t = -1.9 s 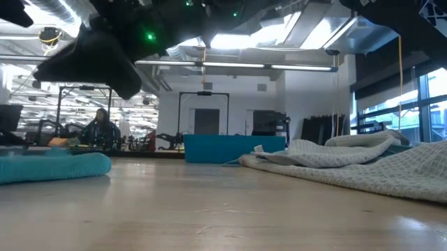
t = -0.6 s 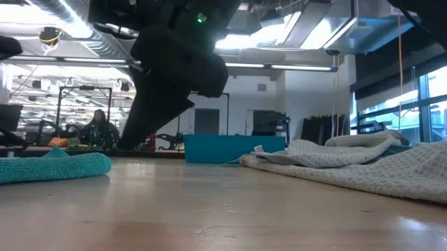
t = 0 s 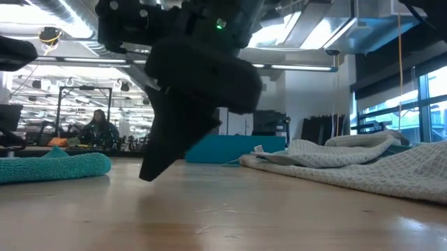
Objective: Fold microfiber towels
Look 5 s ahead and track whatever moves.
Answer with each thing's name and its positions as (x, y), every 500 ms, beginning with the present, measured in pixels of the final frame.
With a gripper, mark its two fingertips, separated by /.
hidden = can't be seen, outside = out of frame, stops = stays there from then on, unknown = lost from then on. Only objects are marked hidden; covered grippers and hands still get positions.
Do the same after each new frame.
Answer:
teal folded towel: (45, 168) (45, 168) (45, 168) (45, 168) (45, 168) (41, 151) (36, 139) (73, 96) (182, 102) (199, 115) (217, 128)
robot's left gripper: outside outside outside outside outside outside outside (82, 52)/(82, 52) (182, 69)/(182, 69) (215, 74)/(215, 74) (218, 114)/(218, 114)
robot's right gripper: (148, 179)/(151, 166) (168, 182)/(169, 173) (168, 180)/(168, 171) (164, 182)/(165, 173) (163, 182)/(164, 172) (166, 181)/(166, 171) (114, 42)/(119, 39) (125, 3)/(132, 3) outside (270, 21)/(269, 18) (272, 53)/(274, 45)

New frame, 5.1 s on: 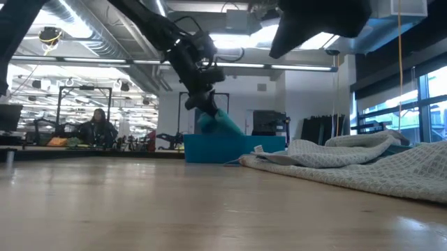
teal folded towel: (221, 130) (230, 119) (217, 130) (222, 129) (226, 128) (221, 143) hidden hidden hidden hidden hidden
robot's left gripper: (218, 116)/(218, 116) (224, 101)/(224, 101) (213, 117)/(213, 117) (208, 131)/(208, 131) (217, 120)/(217, 120) (208, 135)/(208, 135) (206, 146)/(206, 146) (211, 142)/(210, 145) (209, 137)/(208, 140) (205, 113)/(204, 115) (234, 112)/(234, 112)
robot's right gripper: (275, 58)/(277, 49) (271, 56)/(273, 46) (252, 43)/(256, 33) (242, 40)/(249, 33) (241, 41)/(248, 33) (242, 41)/(248, 33) (241, 42)/(247, 34) (242, 44)/(248, 36) (243, 45)/(249, 37) (245, 50)/(251, 42) (246, 52)/(252, 44)

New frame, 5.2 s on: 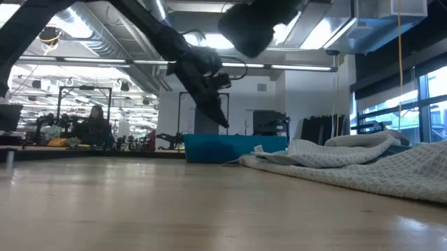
robot's left gripper: (226, 126)/(226, 126) (215, 116)/(214, 113) (191, 79)/(190, 75) (188, 43)/(186, 39) (190, 29)/(190, 27) (190, 30)/(190, 28) (190, 31)/(190, 28) (190, 31)/(190, 28) (190, 32)/(190, 29) stops
robot's right gripper: (244, 42)/(251, 35) (267, 55)/(272, 50) (230, 90)/(233, 90) (225, 119)/(226, 119) (234, 139)/(234, 139) (242, 152)/(242, 152) (241, 155)/(241, 155) (238, 155)/(238, 155) (237, 154)/(237, 154) (247, 157)/(247, 157) (235, 146)/(235, 146)

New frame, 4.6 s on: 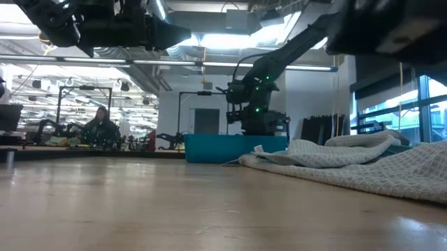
white waffle towel: (334, 151) (334, 151) (334, 151) (334, 151) (334, 151) (334, 151) (334, 151) (334, 151) (332, 148) (309, 130) (271, 103)
robot's left gripper: (190, 35)/(190, 32) (190, 36)/(190, 33) (190, 40)/(190, 39) (177, 34)/(178, 33) (172, 15)/(172, 13) (171, 11)/(171, 8) (172, 21)/(172, 20) (172, 22)/(172, 21) (172, 22)/(172, 21) (172, 22)/(172, 21) outside
robot's right gripper: (247, 157)/(247, 157) (235, 145)/(235, 145) (262, 123)/(262, 123) (279, 100)/(279, 101) (260, 128)/(260, 128) (286, 123)/(286, 123) (266, 122)/(270, 121) (261, 160)/(266, 153) (269, 155)/(269, 154) (228, 76)/(228, 75) (231, 6)/(231, 6)

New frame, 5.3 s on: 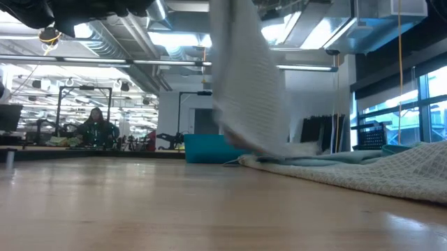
white waffle towel: (249, 87) (219, 88) (217, 88) (216, 88) (216, 88) (219, 88) (221, 88) (224, 85) (224, 84) (220, 88) (218, 94)
robot's left gripper: outside outside (190, 11)/(186, 6) (194, 8)/(190, 1) (208, 40)/(206, 36) (201, 68)/(200, 67) (200, 86)/(199, 86) (194, 81)/(195, 82) (182, 44)/(182, 43) outside (199, 5)/outside

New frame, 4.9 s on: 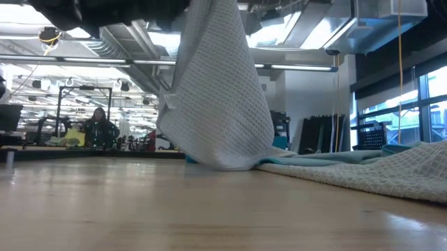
white waffle towel: (218, 94) (220, 94) (227, 93) (231, 92) (235, 91) (218, 83) (204, 80) (191, 77) (179, 78) (169, 88) (160, 88)
robot's left gripper: outside (211, 37)/(208, 29) (212, 77)/(210, 74) (216, 86)/(214, 84) (207, 90)/(207, 90) (177, 48)/(177, 48) (144, 18)/(144, 18) (131, 6)/(131, 6) outside (119, 9)/(119, 9) (93, 21)/(93, 21)
robot's right gripper: outside outside outside outside outside outside outside (240, 8)/(241, 7) (234, 4)/(234, 4) (231, 17)/(231, 16) (225, 16)/(225, 16)

